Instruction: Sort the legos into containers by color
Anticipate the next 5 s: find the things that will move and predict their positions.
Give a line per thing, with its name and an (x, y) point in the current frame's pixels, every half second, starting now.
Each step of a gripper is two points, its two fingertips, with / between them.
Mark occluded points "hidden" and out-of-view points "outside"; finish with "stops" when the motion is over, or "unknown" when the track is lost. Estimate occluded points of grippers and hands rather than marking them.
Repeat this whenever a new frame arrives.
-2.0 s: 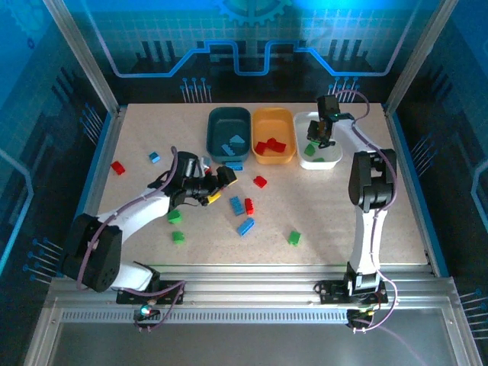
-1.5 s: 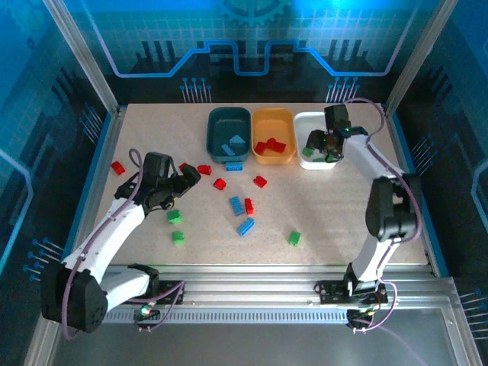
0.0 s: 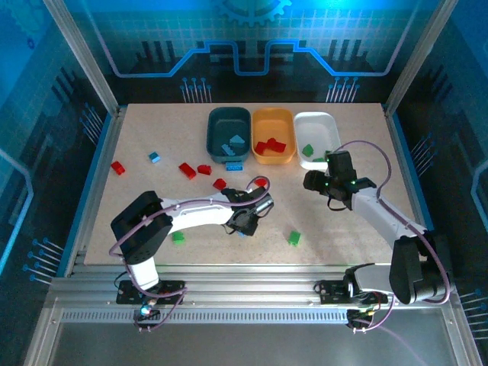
long blue lego brick: (246, 226) (246, 227) hidden (233, 143) (234, 148) stops
red lego brick: hidden hidden (249, 206) (249, 206) (249, 206) (250, 206) (251, 207) (276, 145) stops
robot's left gripper: (239, 223)/(248, 227) (241, 224)/(246, 227) (235, 157)/(241, 158) (231, 137)/(236, 136) (223, 138)/(242, 133) (196, 179)/(217, 170) (191, 190)/(212, 180) (191, 207)/(211, 195) (190, 211)/(210, 198) (194, 206)/(213, 193) (212, 218)/(232, 208)
robot's right gripper: (309, 180)/(326, 185) (308, 180)/(324, 185) (307, 179)/(323, 184) (303, 181)/(319, 186) (268, 181)/(284, 181) (244, 205)/(257, 201) (251, 204)/(257, 202) (276, 144)/(282, 144) (271, 139)/(280, 139) (277, 151)/(293, 151) (289, 232)/(310, 233)

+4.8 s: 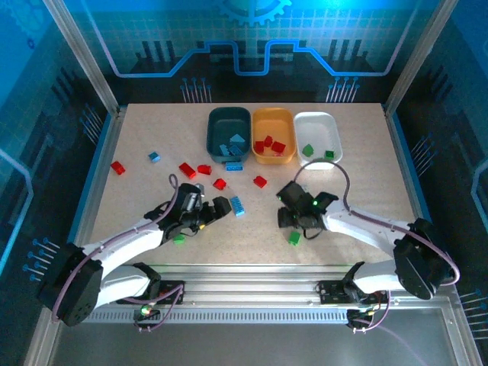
green lego brick: (294, 238) hidden hidden hidden (319, 153) hidden hidden (319, 153) stops
red lego brick: (117, 168) (117, 168) (117, 168) (117, 168) (117, 168) (117, 168) hidden (118, 168) (118, 169) (118, 168) (138, 156)
robot's left gripper: (208, 218)/(228, 207) (213, 219)/(232, 209) (210, 222)/(230, 212) (190, 197)/(211, 184) (176, 217)/(198, 203) (180, 214)/(199, 202) (128, 177)/(138, 156) (110, 168)/(124, 154) (111, 174)/(125, 164) (113, 175)/(121, 169) (120, 172)/(126, 168)
robot's right gripper: (285, 218)/(304, 218) (288, 239)/(306, 241) (290, 233)/(298, 234) (312, 150)/(319, 152) (309, 143)/(324, 148) (291, 169)/(307, 172) (286, 178)/(302, 179) (283, 179)/(299, 180) stops

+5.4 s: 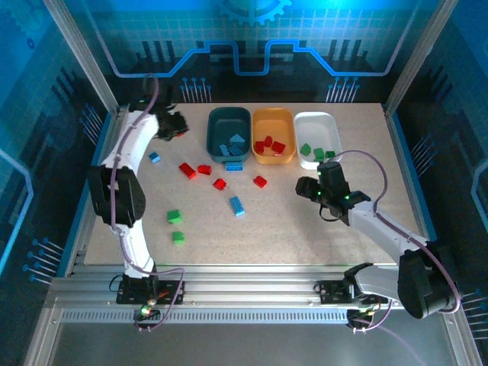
red lego brick: (178, 133) hidden (273, 140) (287, 148) stops
long blue lego brick: (237, 206) (237, 206) (237, 206) (237, 206) (237, 206) (237, 207) hidden (238, 145) stops
robot's left gripper: (175, 135)/(182, 132) (264, 124)/(270, 122) (264, 132)/(280, 126) (239, 150)/(260, 144) (217, 207)/(238, 201) (230, 209)/(240, 207) (237, 173)/(244, 172) (232, 137)/(239, 136) (221, 133)/(246, 128) (186, 149)/(209, 136) (194, 152)/(213, 136)
robot's right gripper: (301, 184)/(317, 189) (304, 185)/(319, 191) (305, 183)/(320, 190) (296, 185)/(312, 189) (278, 187)/(299, 188) (288, 187)/(308, 190) (288, 186)/(307, 189) (288, 186)/(306, 189) (279, 189)/(298, 189) (265, 193)/(285, 189) (253, 190)/(273, 183)

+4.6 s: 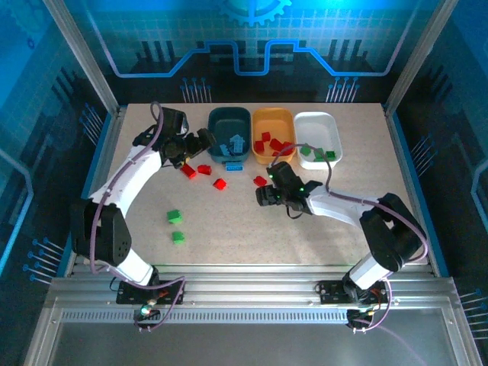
red lego brick: (260, 181) hidden hidden hidden hidden (267, 148) (267, 148) (267, 148) (267, 148) hidden hidden
robot's left gripper: (188, 157)/(210, 143) (198, 156)/(215, 138) (195, 201)/(205, 184) (186, 207)/(199, 190) (168, 220)/(187, 202) (168, 227)/(184, 214) (171, 238)/(185, 230) (177, 239)/(184, 236) (240, 187)/(247, 186) (303, 155)/(309, 156) (304, 144)/(324, 145)
robot's right gripper: (262, 194)/(281, 190) (252, 187)/(271, 180) (262, 180)/(272, 177) (260, 172)/(267, 170) (267, 130)/(278, 129) (266, 148)/(284, 146) (273, 180)/(290, 178) (279, 191)/(296, 189) (298, 184)/(316, 186) (333, 179)/(350, 188) (335, 182)/(351, 190)

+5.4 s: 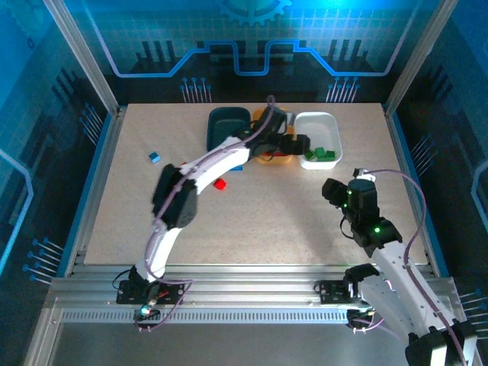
long red lego brick: (188, 171) hidden (188, 171) (191, 167) (200, 163) (234, 156) (269, 150) (276, 149) stops
red lego brick: (220, 184) (220, 184) (220, 184) (220, 184) (220, 184) (220, 184) (220, 184) (220, 184) (216, 187) (231, 176) (260, 153)
robot's left gripper: (284, 145)/(305, 145) (188, 179)/(208, 167) (181, 172)/(196, 160) (183, 176)/(190, 170) (204, 157)/(211, 153) (265, 133)/(271, 130) (257, 138)/(277, 131) (210, 188)/(229, 177) (209, 193)/(223, 182) (213, 190)/(219, 185) (275, 131)/(282, 128)
robot's right gripper: (330, 182)/(347, 190) (312, 185)/(330, 189) (312, 184)/(329, 188) (312, 184)/(329, 188) (312, 184)/(329, 188) (312, 184)/(329, 188) (311, 185)/(328, 189) stops

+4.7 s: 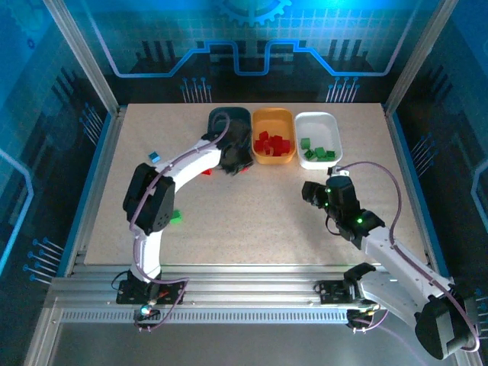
red lego brick: (242, 167) (270, 145) (281, 151) stops
red lego brick: (204, 169) hidden (204, 169) hidden hidden (205, 169) hidden hidden (266, 150) stops
robot's left gripper: (239, 170)/(246, 166) (275, 139)/(282, 137) (263, 143)/(283, 139) (193, 170)/(218, 168) (193, 170)/(214, 172) (199, 169)/(211, 170) (200, 175)/(212, 175) (262, 140)/(273, 140) (261, 138)/(282, 138) (202, 157)/(228, 150) (174, 202)/(196, 190)
robot's right gripper: (308, 184)/(326, 188) (308, 184)/(326, 188) (308, 184)/(326, 188) (307, 185)/(324, 188) (306, 186)/(323, 189) (305, 186)/(322, 189) (304, 186)/(322, 190) (305, 186)/(322, 190) (306, 186)/(323, 189) (275, 195)/(300, 192) (225, 178)/(250, 170)

